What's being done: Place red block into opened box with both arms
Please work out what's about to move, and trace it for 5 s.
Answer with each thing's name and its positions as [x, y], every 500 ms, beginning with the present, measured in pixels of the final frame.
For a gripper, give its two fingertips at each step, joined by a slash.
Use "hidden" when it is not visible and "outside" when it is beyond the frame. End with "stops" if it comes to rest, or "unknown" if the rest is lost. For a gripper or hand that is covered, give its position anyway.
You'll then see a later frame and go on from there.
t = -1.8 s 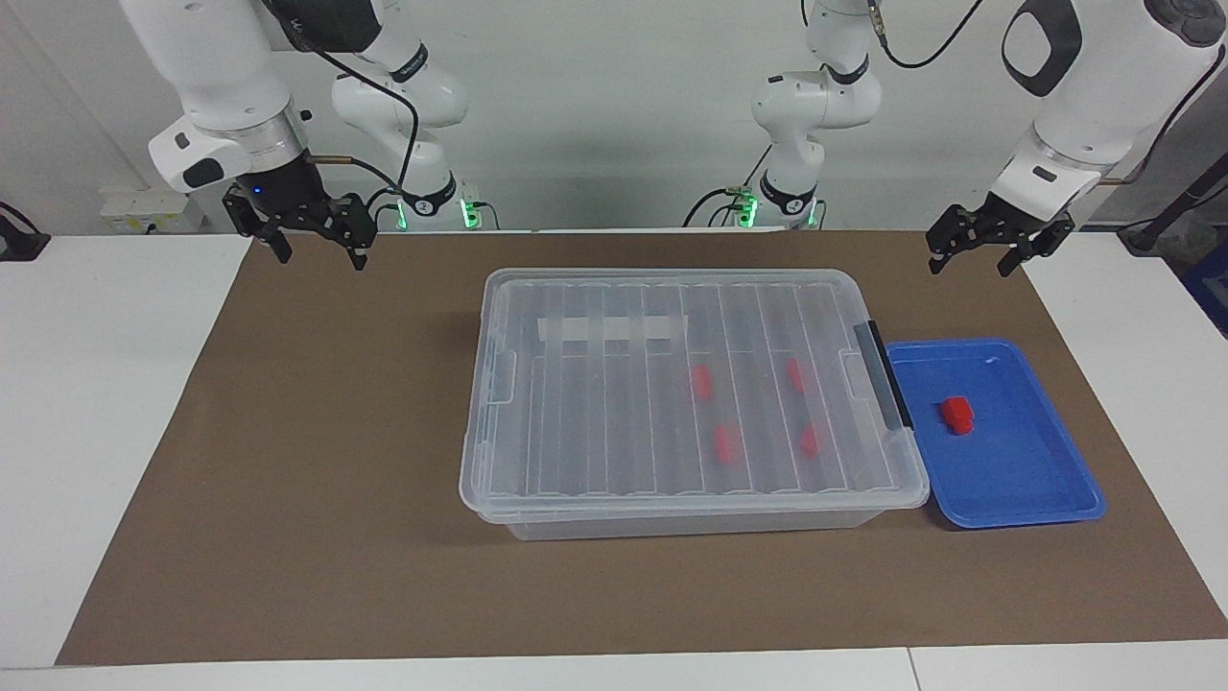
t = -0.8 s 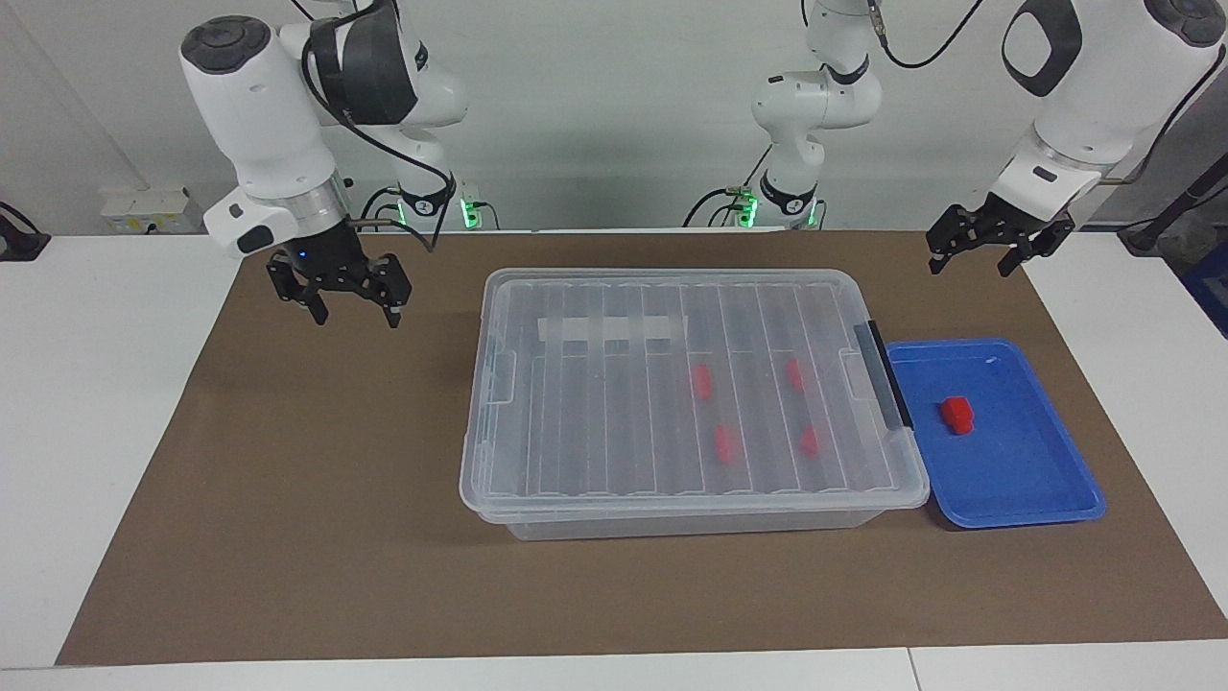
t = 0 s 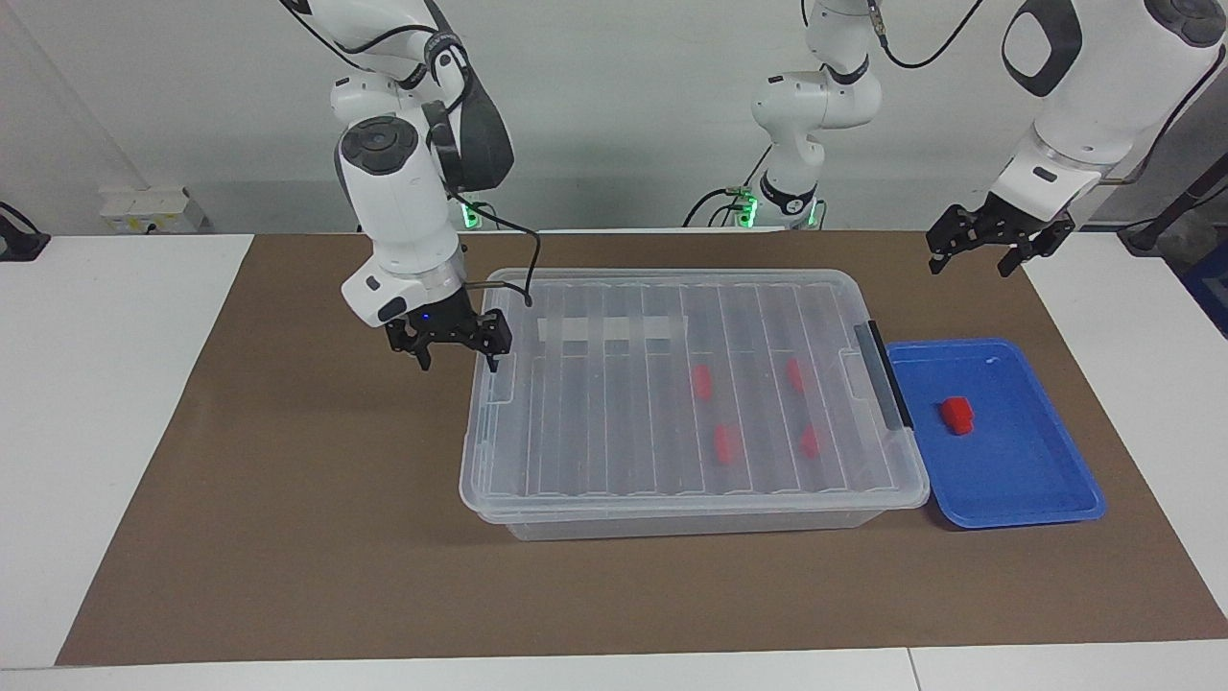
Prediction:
clear plastic box lid: [683, 384] [683, 384] [672, 383] [648, 383] [610, 384] [569, 384] [537, 384] [524, 384] stops
robot's right gripper: [429, 365]/[491, 367] [439, 361]/[499, 363] [427, 355]/[487, 358] [392, 363]/[453, 363] [357, 369]/[419, 367] [313, 376]/[377, 367] [281, 379]/[345, 365] [271, 379]/[336, 364] [266, 378]/[331, 364] [271, 357]/[337, 349] [303, 331]/[369, 334]

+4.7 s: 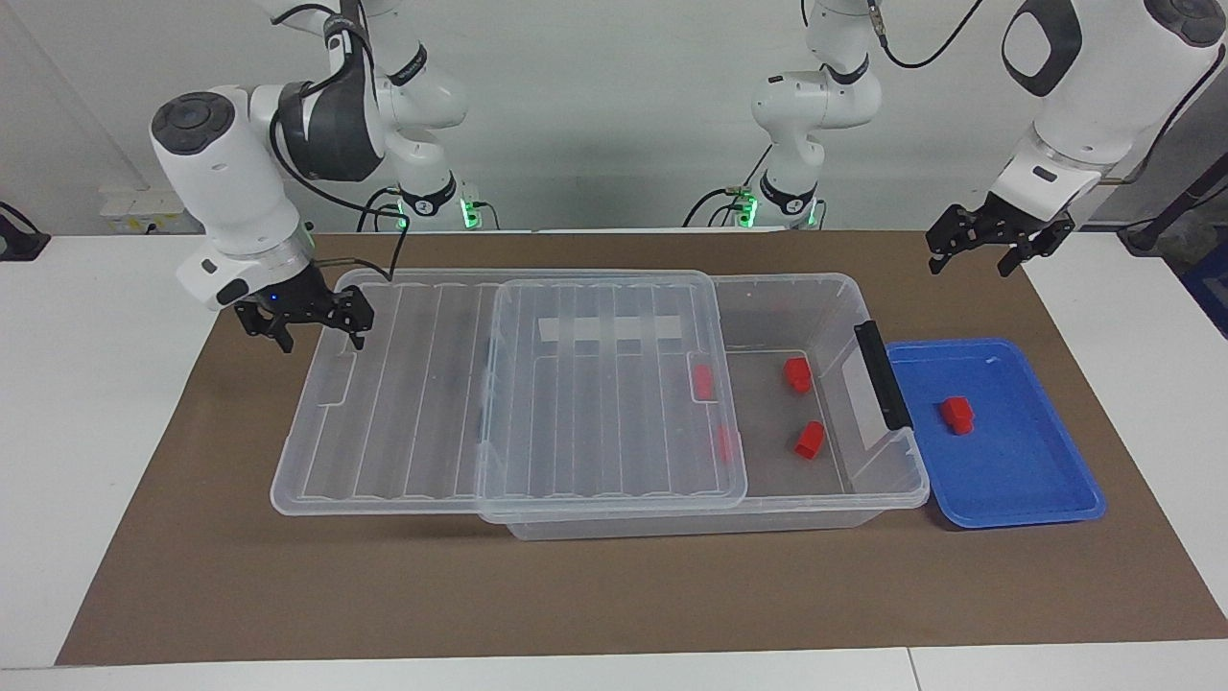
red block: [957, 415] [957, 415] [957, 415] [957, 415] [957, 415] [957, 415] [957, 415] [959, 416] [974, 405] [958, 365] [844, 373]
robot's left gripper: [939, 268]/[1003, 270] [939, 268]/[1003, 270] [939, 268]/[1002, 270] [992, 296]/[1055, 291] [959, 399]/[1013, 393] [949, 416]/[1002, 415] [943, 420]/[995, 419] [942, 423]/[977, 423] [960, 410]/[979, 410] [970, 353]/[989, 350] [831, 377]/[849, 370]
robot's right gripper: [292, 348]/[357, 345] [291, 309]/[358, 315] [267, 288]/[335, 299] [260, 264]/[328, 276] stops

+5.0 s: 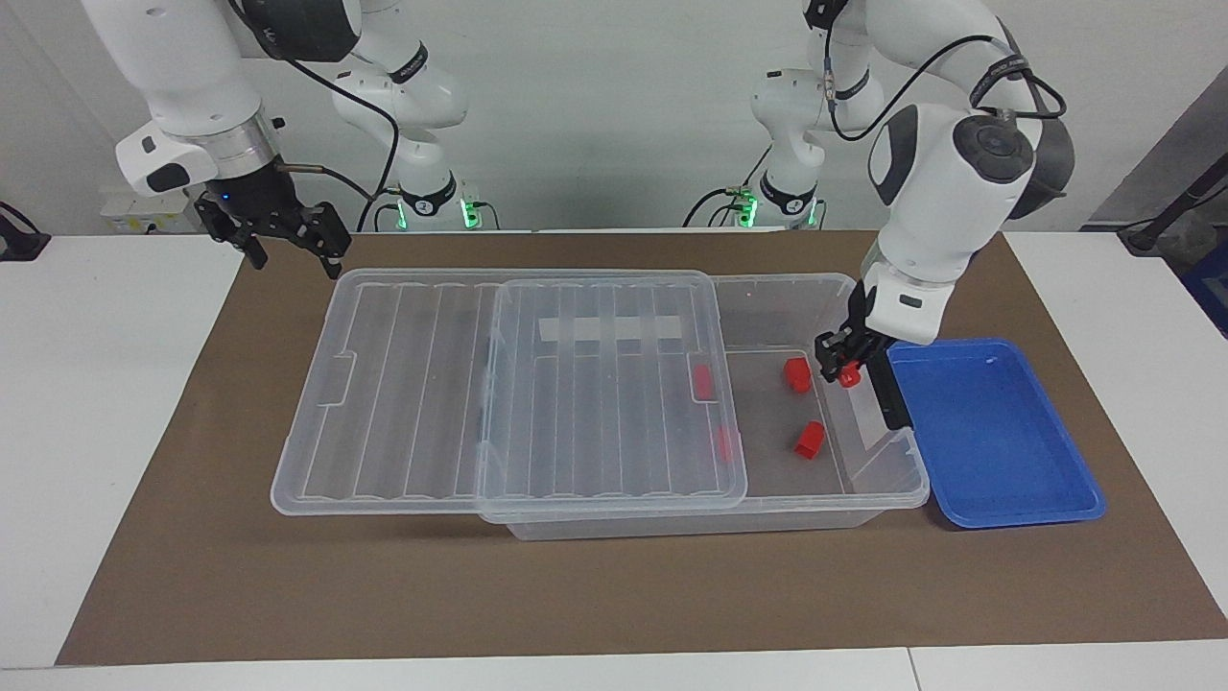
clear plastic box lid: [518, 384] [518, 384] [518, 384] [518, 384] [518, 384] [518, 384] [518, 384] [524, 384] [551, 384] [605, 384] [645, 384]
red block: [846, 372] [795, 395] [766, 392] stops
robot's left gripper: [833, 376]/[852, 368] [781, 403]/[798, 396] [756, 401]/[772, 395] [758, 409]/[774, 403] [756, 413]/[772, 407] [746, 414]/[784, 400] [765, 398]/[807, 382] [903, 338]/[961, 326] [952, 311]/[1015, 302] [925, 292]/[986, 288] [929, 278]/[990, 275]
robot's right gripper: [264, 264]/[333, 273] [265, 262]/[334, 272] [265, 259]/[333, 270] [266, 269]/[327, 278] [278, 302]/[283, 303] [246, 358]/[246, 358] [261, 395]/[261, 395] [291, 397]/[292, 397] [331, 396]/[332, 396] [390, 390]/[391, 390] [430, 383]/[431, 383]

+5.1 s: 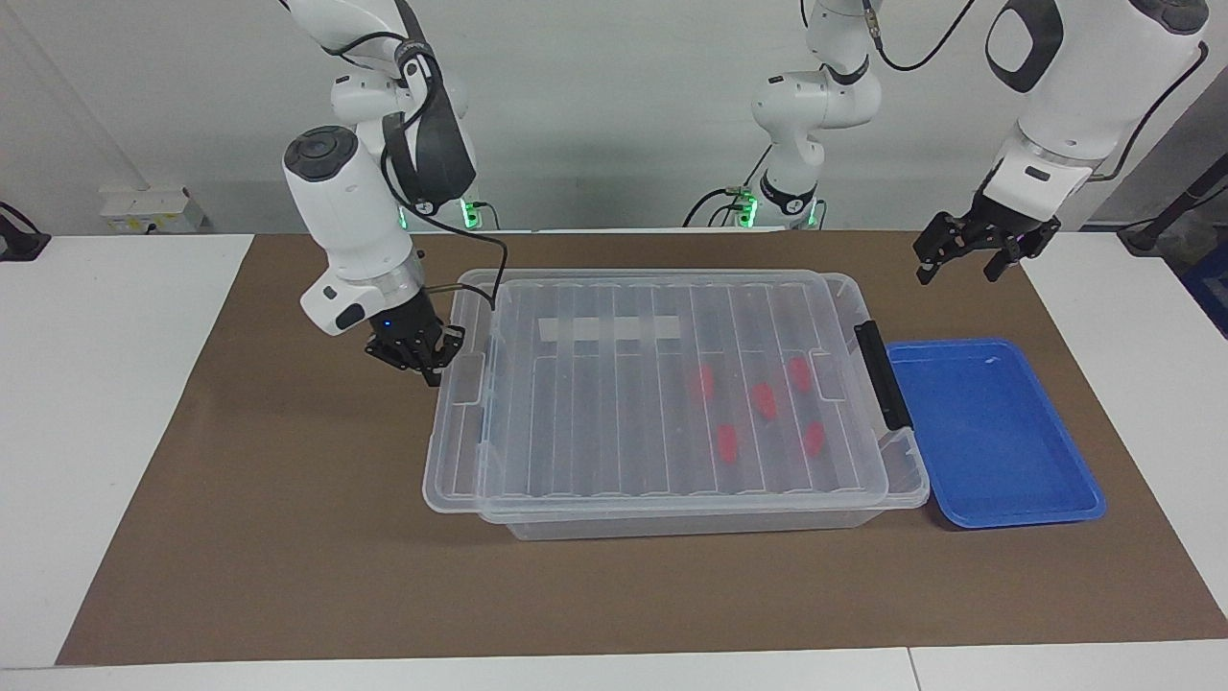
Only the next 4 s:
clear plastic box lid: [649, 384] [676, 384] stops
robot's right gripper: [434, 382]/[435, 382] [461, 375]/[462, 375] [466, 374]/[466, 374] [450, 373]/[450, 373] [371, 352]/[372, 352] [290, 310]/[336, 316] [260, 270]/[329, 278] [258, 250]/[328, 259] [264, 246]/[333, 255]

